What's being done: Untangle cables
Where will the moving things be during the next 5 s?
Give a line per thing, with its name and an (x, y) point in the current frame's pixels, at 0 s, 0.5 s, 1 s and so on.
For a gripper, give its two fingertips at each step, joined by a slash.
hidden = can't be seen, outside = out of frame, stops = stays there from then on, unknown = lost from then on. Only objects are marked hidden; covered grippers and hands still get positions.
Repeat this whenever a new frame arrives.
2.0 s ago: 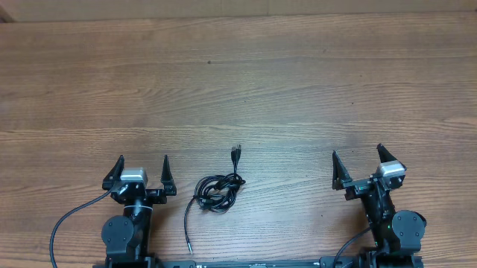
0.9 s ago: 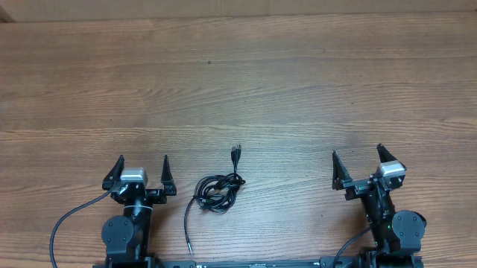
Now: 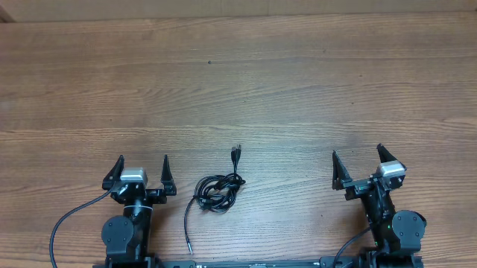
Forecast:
robot's left gripper: (124, 157)/(164, 156) (124, 157)/(165, 156) (128, 159)/(168, 160) (131, 161)/(171, 163) (132, 162)/(171, 164) (140, 151)/(178, 154) (171, 155)/(203, 171) (178, 157)/(208, 175) (200, 167)/(226, 189) (205, 170)/(226, 186) (212, 174)/(234, 194)

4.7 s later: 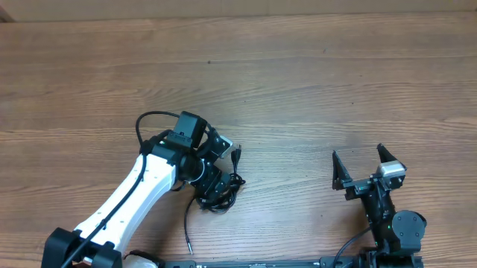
black cable bundle: (218, 191) (218, 192) (228, 185) (235, 159) (234, 146) (232, 146) (232, 146) (232, 147) (233, 147) (234, 151) (237, 159)
robot's left gripper: (203, 170)/(227, 188) (216, 176)/(233, 192) (231, 172)/(232, 173) (241, 136)/(241, 136) (230, 130)/(230, 130) (227, 128)/(227, 128) (226, 130)/(226, 130) (226, 130)/(226, 131) (226, 131)/(226, 131) (227, 134)/(227, 134) (228, 145)/(228, 145)

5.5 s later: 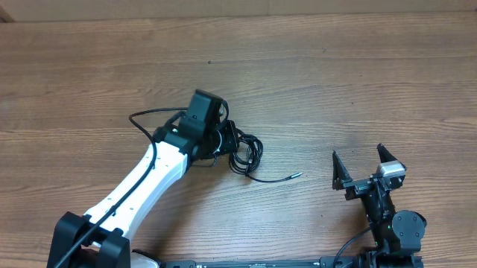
black cable bundle: (244, 155) (246, 156) (252, 165) (258, 176) (257, 165) (255, 156) (253, 153) (251, 150) stops
robot's left gripper: (235, 140)/(235, 140) (230, 145)/(231, 145) (234, 152)/(234, 152) (241, 167)/(241, 166) (247, 167)/(247, 167) (234, 153)/(234, 153) (234, 153)/(234, 152) (236, 151)/(236, 151) stops
robot's right gripper: (336, 154)/(376, 146) (336, 154)/(376, 146) (336, 154)/(376, 146) (336, 154)/(376, 146) (337, 154)/(377, 146) (338, 159)/(374, 151) (319, 149)/(347, 140) (297, 153)/(302, 134) (265, 157)/(268, 146) (262, 149)/(263, 143) (260, 150)/(261, 144)

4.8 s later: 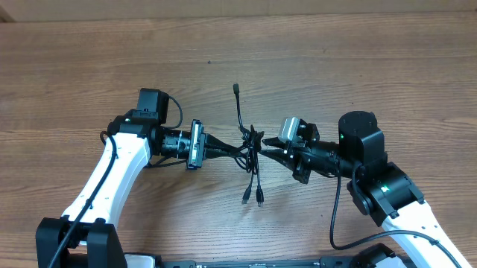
black cable bundle: (250, 150) (249, 147) (250, 148) (250, 150) (251, 151) (256, 153) (265, 159) (267, 163) (265, 165) (255, 158) (251, 161)
robot's left gripper: (236, 151)/(236, 151) (236, 149)/(236, 148) (237, 149)/(237, 149) (237, 150)/(237, 149) (238, 151)/(238, 151) (240, 150)/(240, 150) (234, 148)/(236, 127) (233, 121)/(241, 98) (244, 114)/(256, 113) (235, 114)/(253, 128) (226, 118)/(240, 133)
robot's right gripper: (261, 150)/(262, 145) (260, 148)/(260, 148) (258, 157)/(261, 142) (258, 149)/(258, 149) (257, 150)/(258, 145) (260, 147)/(260, 146) (267, 148)/(267, 148) (268, 151)/(268, 151) (268, 148)/(268, 147) (263, 138)/(263, 138) (258, 142)/(258, 142)

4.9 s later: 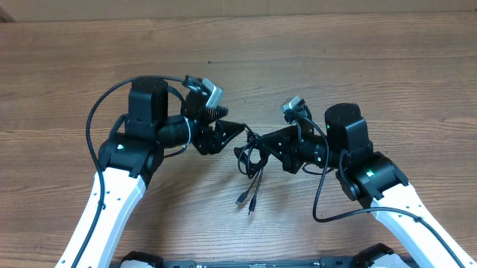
black cable bundle: (252, 161) (247, 162) (249, 163) (246, 159) (241, 155) (240, 150) (240, 145) (241, 142) (245, 144) (245, 146) (245, 141)
robot's left gripper: (227, 112)/(242, 126) (226, 122)/(240, 141) (241, 133)/(250, 146) (242, 129)/(248, 137) (240, 125)/(250, 138) (254, 130)/(254, 131) (251, 128)/(251, 128) (238, 117)/(239, 117) (243, 120)/(243, 120) stops
robot's right gripper: (260, 141)/(260, 141) (256, 145)/(256, 145) (257, 144)/(257, 144) (256, 144)/(256, 144) (255, 144)/(255, 144) (255, 144)/(255, 144) (256, 143)/(256, 143) (255, 148)/(260, 142) (254, 141)/(265, 129) (253, 130)/(260, 122) (255, 128)/(255, 128)

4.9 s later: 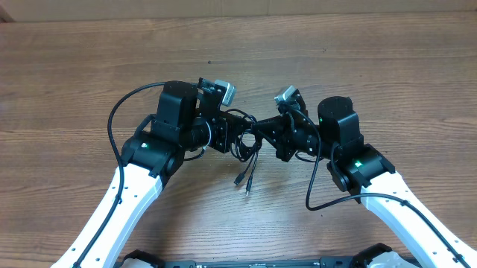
black cable bundle: (245, 143) (243, 133) (248, 136) (254, 144) (239, 150) (219, 152) (211, 149) (209, 150) (209, 152) (210, 149) (213, 129)
robot's left gripper: (244, 122)/(244, 122) (231, 114)/(231, 114) (232, 121)/(232, 121) (244, 128)/(245, 128) (240, 126)/(240, 126) (217, 124)/(217, 124) (199, 134)/(207, 129) (193, 133)/(211, 124) (196, 138)/(208, 132) (207, 128)/(207, 128) (216, 125)/(216, 126)
robot's right gripper: (255, 127)/(255, 127) (252, 134)/(252, 134) (249, 138)/(260, 123) (256, 129)/(261, 121) (256, 129)/(256, 129) (256, 132)/(256, 132) (250, 145)/(266, 125) (250, 147)/(268, 126) (250, 148)/(268, 127) (250, 148)/(268, 127) (243, 139)/(263, 120)

